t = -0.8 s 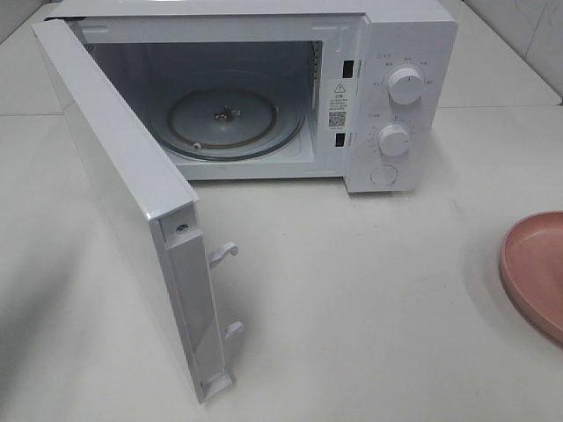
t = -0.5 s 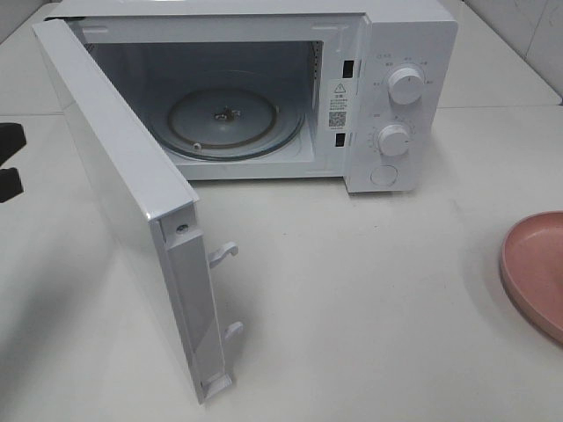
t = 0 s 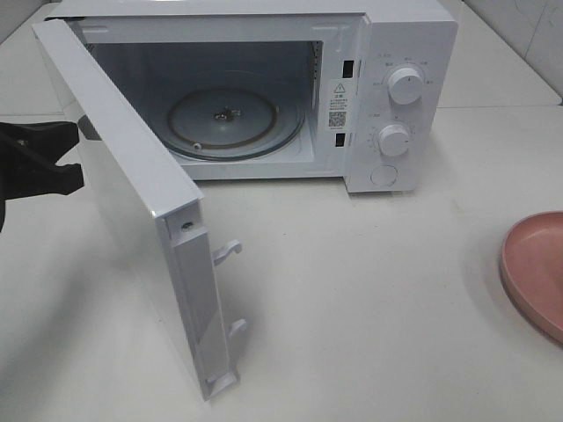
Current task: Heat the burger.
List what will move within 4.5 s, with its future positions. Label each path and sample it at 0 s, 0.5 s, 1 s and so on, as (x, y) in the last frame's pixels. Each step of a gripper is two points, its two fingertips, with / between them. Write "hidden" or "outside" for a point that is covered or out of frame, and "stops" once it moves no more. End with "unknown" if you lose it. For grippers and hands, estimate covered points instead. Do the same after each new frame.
white microwave door: (139, 198) (174, 155) (209, 113) stops
black robot gripper: (77, 134)/(82, 178) (141, 117)/(151, 154) (206, 100)/(220, 131) (289, 101)/(307, 132) (339, 89)/(362, 119) (384, 123)/(376, 168) (367, 166)/(360, 219) (126, 222)/(223, 258) outside outside

